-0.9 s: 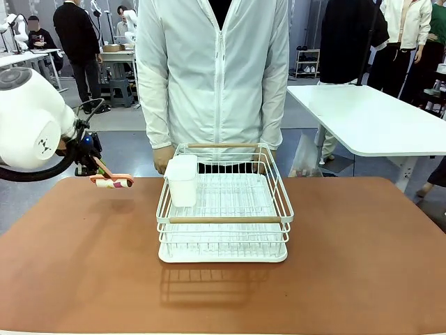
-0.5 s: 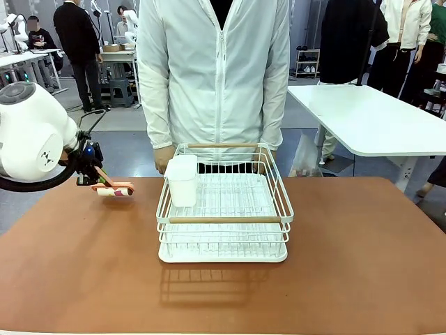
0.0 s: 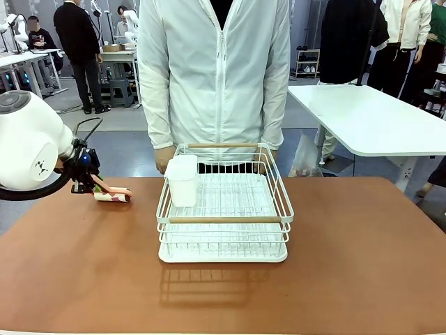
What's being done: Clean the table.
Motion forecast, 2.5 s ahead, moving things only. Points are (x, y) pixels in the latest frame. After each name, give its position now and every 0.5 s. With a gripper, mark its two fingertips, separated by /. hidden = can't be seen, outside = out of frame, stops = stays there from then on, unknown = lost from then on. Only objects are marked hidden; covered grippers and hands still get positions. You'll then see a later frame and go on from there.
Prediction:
pink lint roller: (108, 191) (106, 193) (107, 201) stops
robot's left gripper: (100, 179)/(97, 190) (102, 175)/(95, 197) (96, 173)/(84, 199) (98, 178)/(86, 203) stops

